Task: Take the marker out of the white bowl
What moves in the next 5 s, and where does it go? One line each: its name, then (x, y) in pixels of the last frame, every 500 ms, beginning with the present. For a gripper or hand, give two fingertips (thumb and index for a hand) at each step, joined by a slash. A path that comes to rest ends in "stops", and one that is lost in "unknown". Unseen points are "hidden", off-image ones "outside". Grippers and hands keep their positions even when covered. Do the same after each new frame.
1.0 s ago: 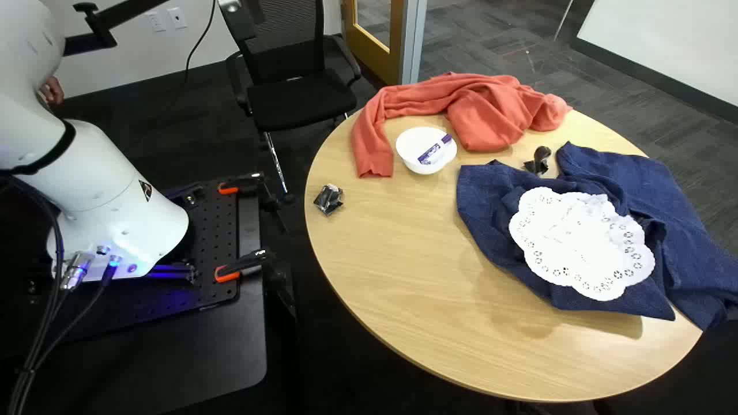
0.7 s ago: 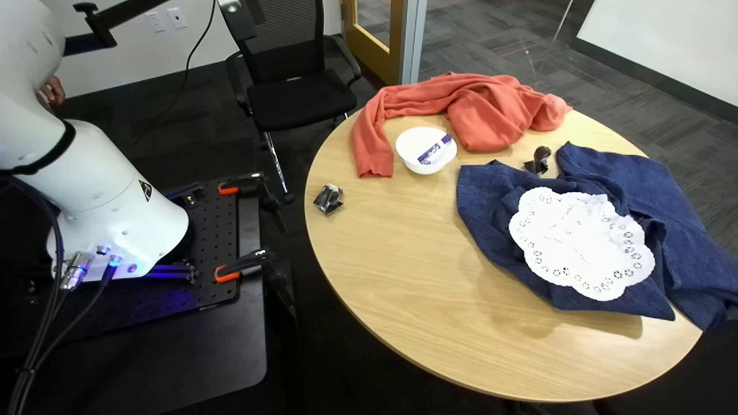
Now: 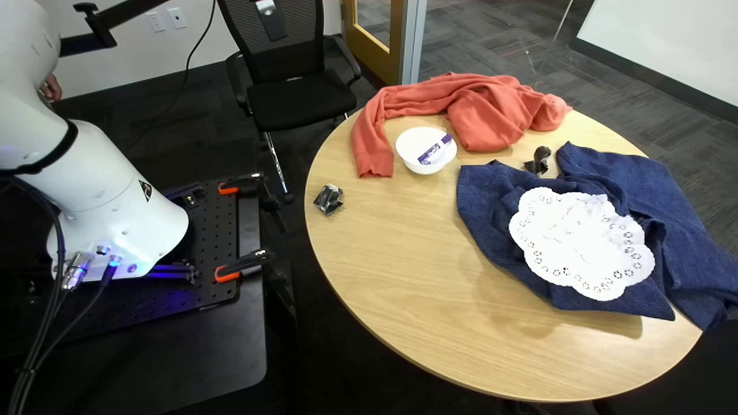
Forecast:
human hand: (48, 92)/(57, 99) (46, 90)/(52, 97) (57, 68)/(46, 89) (72, 76)/(88, 90) outside (53, 85)/(61, 93) (50, 86)/(58, 93) stops
gripper: (284, 36)/(280, 23) (340, 58)/(322, 45) (376, 70)/(352, 57) (415, 78)/(388, 66) (439, 94)/(411, 82) (441, 95)/(414, 81) (443, 119)/(420, 101) (435, 134)/(415, 117) (428, 147)/(414, 135) (436, 149)/(421, 137) (442, 156)/(432, 148)

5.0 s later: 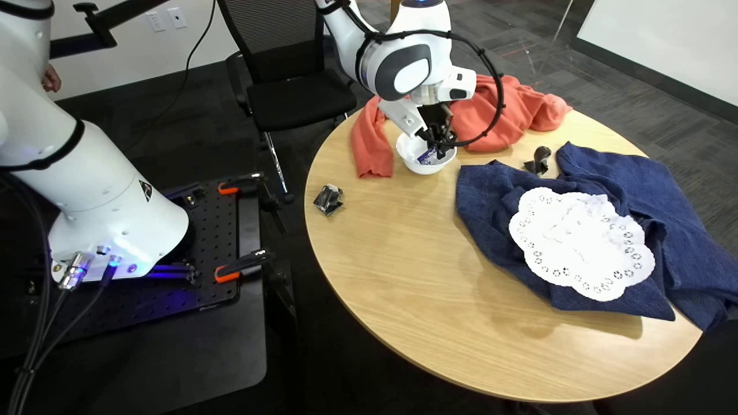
purple and white marker: (434, 150) (432, 146) (432, 115) (428, 139) (424, 163) (396, 191) (385, 214) (386, 230) (393, 242) (407, 250) (427, 258)
gripper: (442, 156)/(432, 148) (440, 148)/(435, 144) (442, 115)/(438, 111) (451, 127)/(447, 122) (433, 164)/(428, 160) (408, 187)/(401, 184) (395, 213)/(387, 210) (395, 229)/(387, 226) (401, 234)/(386, 229) (424, 222)/(387, 212) (437, 209)/(397, 202)

